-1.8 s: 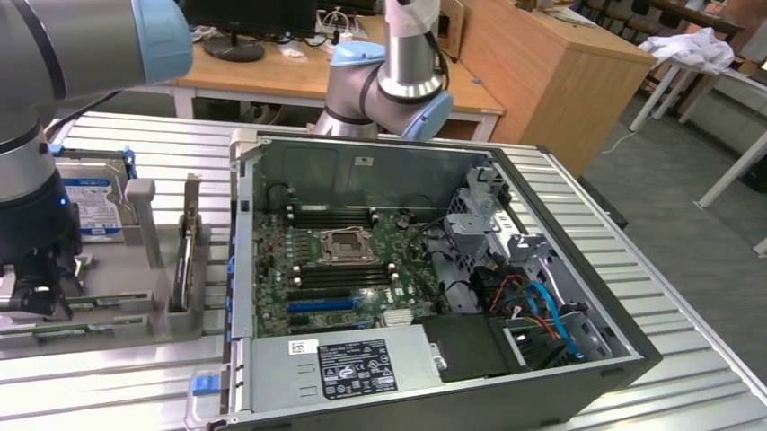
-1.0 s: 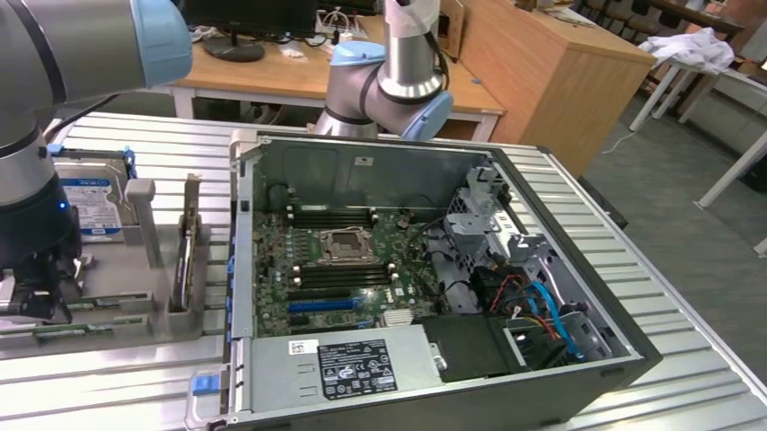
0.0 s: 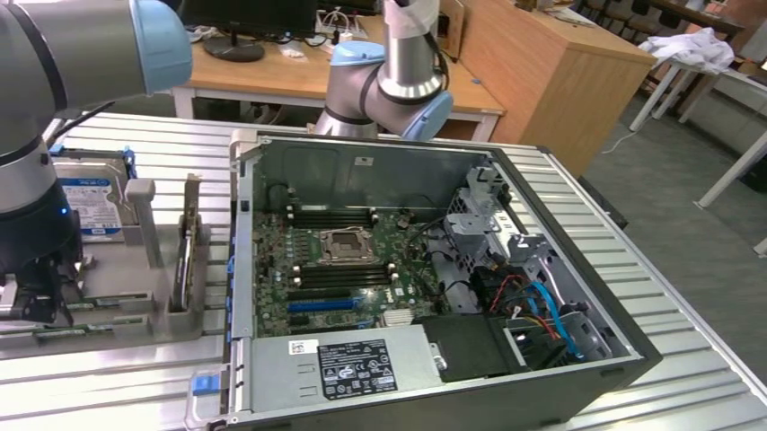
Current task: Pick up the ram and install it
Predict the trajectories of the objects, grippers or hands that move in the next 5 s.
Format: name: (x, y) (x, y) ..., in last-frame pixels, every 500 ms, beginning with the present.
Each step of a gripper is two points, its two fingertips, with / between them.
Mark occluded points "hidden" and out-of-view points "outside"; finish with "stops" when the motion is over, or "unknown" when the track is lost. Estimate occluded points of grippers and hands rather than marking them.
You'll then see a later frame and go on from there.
gripper: (71, 301)/(62, 323) (73, 304)/(63, 326) (74, 307)/(65, 328) (75, 309)/(66, 330) (76, 311)/(67, 332) (77, 312)/(67, 333) (77, 312)/(68, 333) (81, 312)/(72, 333) (86, 312)/(77, 333) (91, 312)/(83, 333) (94, 312)/(86, 332)

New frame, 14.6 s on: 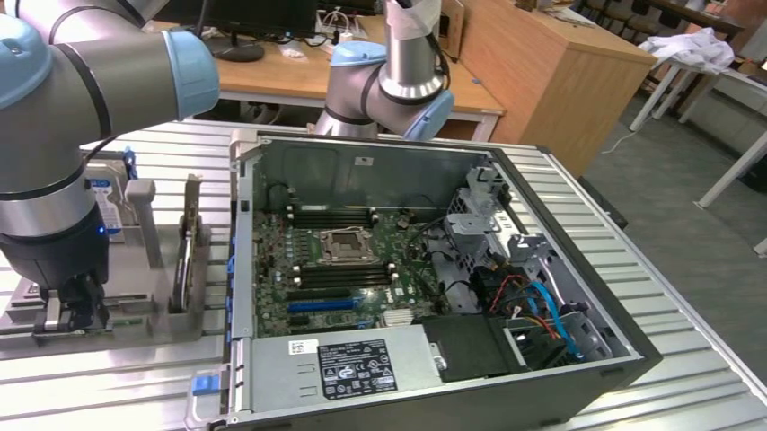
green RAM stick: (72, 329) (72, 329) (72, 329) (72, 329) (71, 328) (69, 326) (67, 322) (64, 317) (61, 312) (59, 306) (56, 300)
gripper: (96, 323)/(95, 324) (96, 323)/(95, 324) (96, 323)/(95, 324) (96, 323)/(95, 324) (96, 323)/(95, 324) (95, 319)/(94, 321) (93, 315)/(92, 316) (91, 310)/(90, 311) (88, 305)/(88, 306) (86, 298)/(85, 300) (83, 292)/(83, 293)

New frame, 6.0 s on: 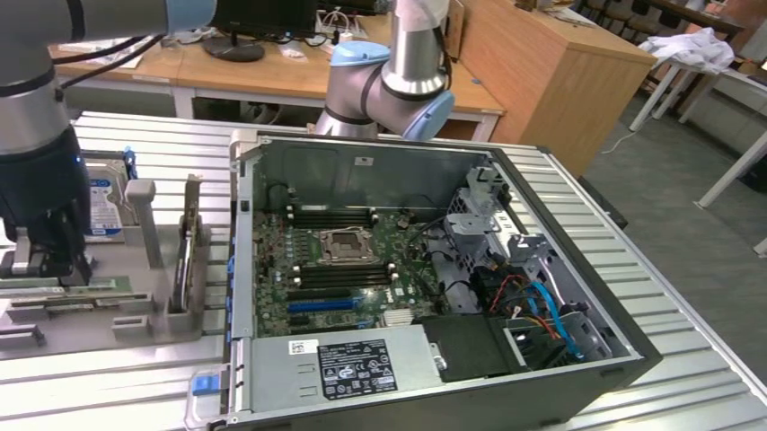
green RAM stick: (52, 287) (49, 280) (46, 273) (43, 267) (41, 260) (38, 254) (36, 248) (33, 242) (30, 236) (29, 230) (27, 225)
gripper: (78, 279)/(78, 281) (75, 273)/(75, 274) (73, 266)/(72, 267) (70, 260)/(69, 261) (67, 254)/(67, 255) (64, 247)/(64, 248) (62, 240)/(61, 241) (59, 234)/(58, 235) (56, 228)/(56, 229) (54, 223)/(54, 224) (52, 218)/(51, 219)

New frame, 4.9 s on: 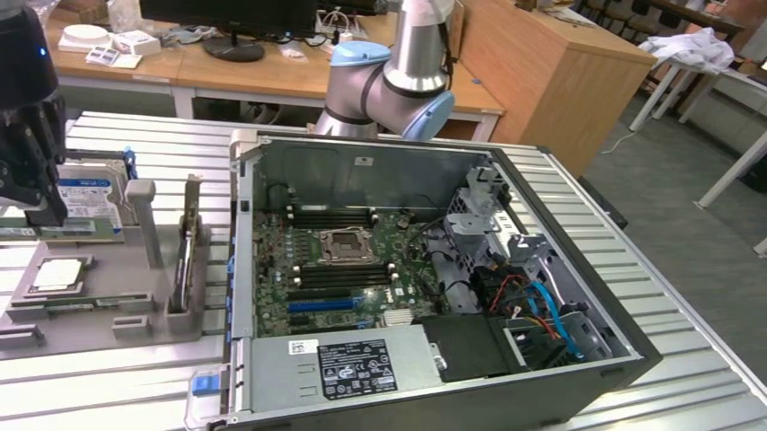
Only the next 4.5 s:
green RAM stick: (28, 226) (26, 222) (25, 217) (24, 212) (23, 208) (22, 206) (22, 205) (22, 205) (26, 205) (30, 205)
gripper: (53, 219)/(52, 220) (50, 214)/(50, 215) (48, 208)/(47, 210) (46, 203)/(45, 204) (44, 198)/(43, 199) (42, 194)/(41, 196) (42, 194)/(41, 195) (42, 194)/(42, 195) (45, 194)/(44, 195) (52, 194)/(51, 195)

